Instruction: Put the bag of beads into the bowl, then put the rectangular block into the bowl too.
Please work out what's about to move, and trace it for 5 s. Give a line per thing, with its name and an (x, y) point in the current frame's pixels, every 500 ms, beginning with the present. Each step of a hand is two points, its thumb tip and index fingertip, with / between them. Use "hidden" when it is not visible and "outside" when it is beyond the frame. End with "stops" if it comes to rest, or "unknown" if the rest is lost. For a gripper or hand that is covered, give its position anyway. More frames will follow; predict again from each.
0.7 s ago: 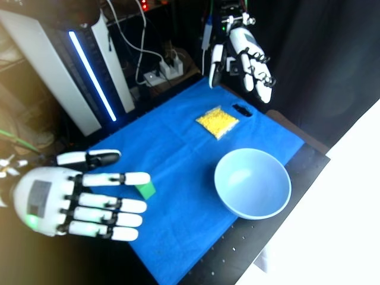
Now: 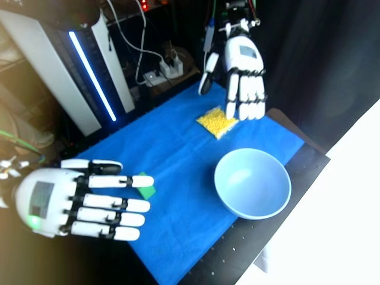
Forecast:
bag of yellow beads: (217, 122) (218, 119) (218, 116) (218, 112) (233, 117) (251, 144) (250, 182) (247, 189) stops
left robot hand: (121, 168)/(153, 181) (122, 169)/(153, 183) (123, 170)/(154, 185) (124, 171)/(154, 187) (126, 172)/(156, 187) (127, 171)/(158, 187) (129, 166)/(160, 184) (129, 164)/(161, 184) (131, 170)/(164, 190) (134, 171)/(164, 188) (137, 169)/(164, 183)
right robot hand: (201, 93)/(229, 118) (204, 98)/(226, 119) (207, 103)/(222, 120) (211, 107)/(218, 121) (224, 112)/(235, 124) (243, 138)/(258, 151) (233, 151)/(282, 188) (215, 109)/(260, 132) (205, 99)/(242, 113) stops

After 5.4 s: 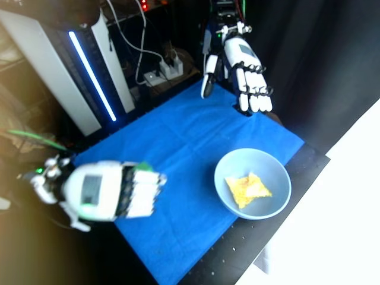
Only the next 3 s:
green rectangular block: (145, 175) hidden hidden hidden hidden hidden (244, 175)
left robot hand: (139, 168)/(163, 179) (178, 159)/(215, 159) (218, 150)/(267, 139) (238, 141)/(291, 127) (181, 134)/(206, 143) (125, 128)/(122, 160) (80, 122)/(54, 173)
right robot hand: (204, 97)/(244, 110) (204, 98)/(244, 111) (204, 100)/(244, 113) (204, 96)/(245, 108) (202, 72)/(251, 76) (199, 48)/(256, 44) (198, 28)/(261, 19)

